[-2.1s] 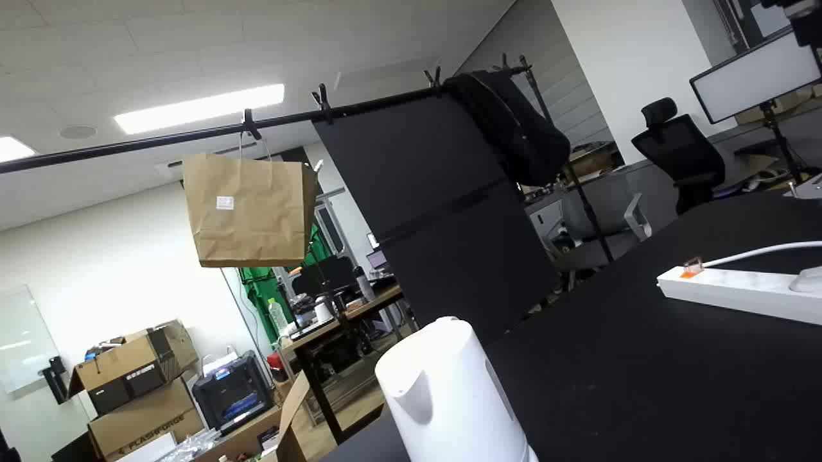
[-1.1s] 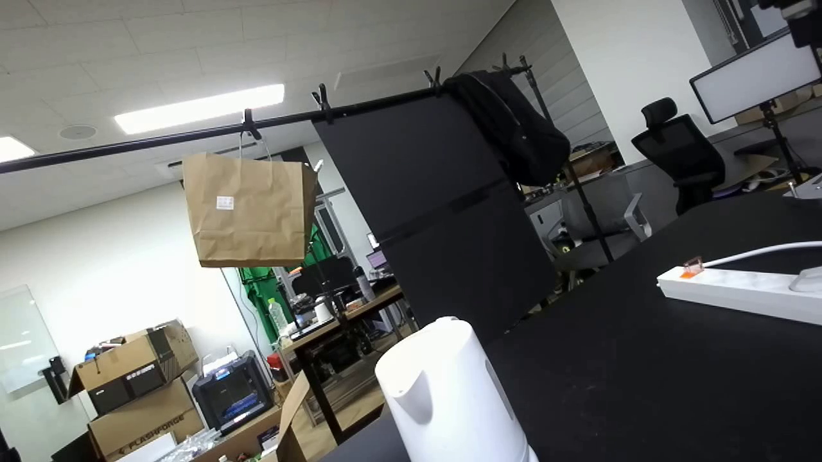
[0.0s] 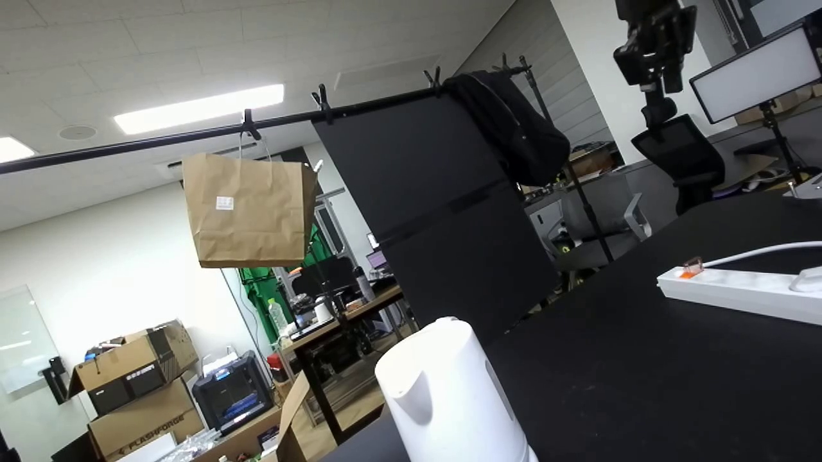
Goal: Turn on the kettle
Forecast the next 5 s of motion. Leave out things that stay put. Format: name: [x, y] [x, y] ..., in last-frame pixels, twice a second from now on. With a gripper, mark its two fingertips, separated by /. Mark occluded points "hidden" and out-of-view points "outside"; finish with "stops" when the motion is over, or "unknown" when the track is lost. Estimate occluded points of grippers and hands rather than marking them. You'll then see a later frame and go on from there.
gripper: [671, 91]/[655, 104] [631, 120]/[627, 123] [631, 120]/[627, 123] [622, 125]/[621, 125] [546, 162]/[546, 162] [486, 200]/[485, 200] [474, 210]/[473, 210] [474, 210]/[473, 210] [471, 219]/[470, 219] [451, 239]/[451, 239] [450, 247]/[449, 247]

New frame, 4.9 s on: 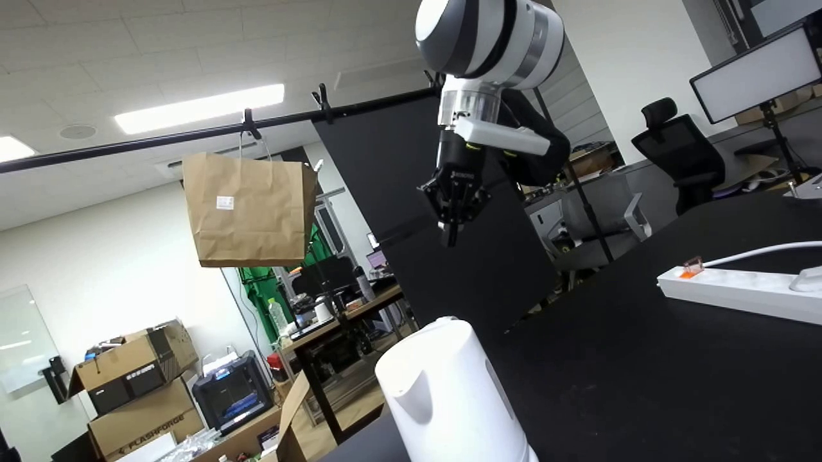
gripper: [449, 247]/[449, 247] [448, 247]/[447, 247] [448, 251]/[448, 251] [448, 252]/[447, 252] [449, 261]/[449, 261] [455, 281]/[455, 281] [450, 287]/[449, 287] [451, 295]/[450, 295] [453, 303]/[452, 302] stops

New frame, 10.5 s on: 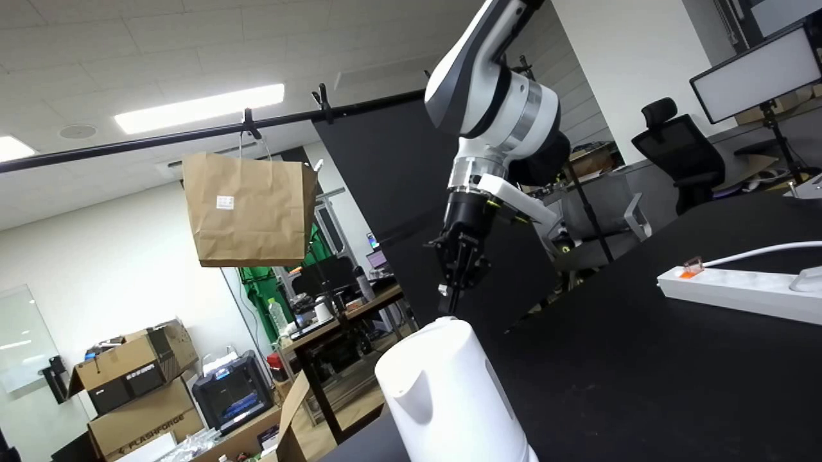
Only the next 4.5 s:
gripper: [449, 315]/[449, 315] [445, 318]/[445, 318] [448, 320]/[448, 320] [452, 323]/[452, 323] [443, 305]/[443, 305] [452, 283]/[451, 283] [469, 269]/[469, 269] [513, 253]/[513, 253] [552, 247]/[551, 247] [571, 241]/[554, 247]

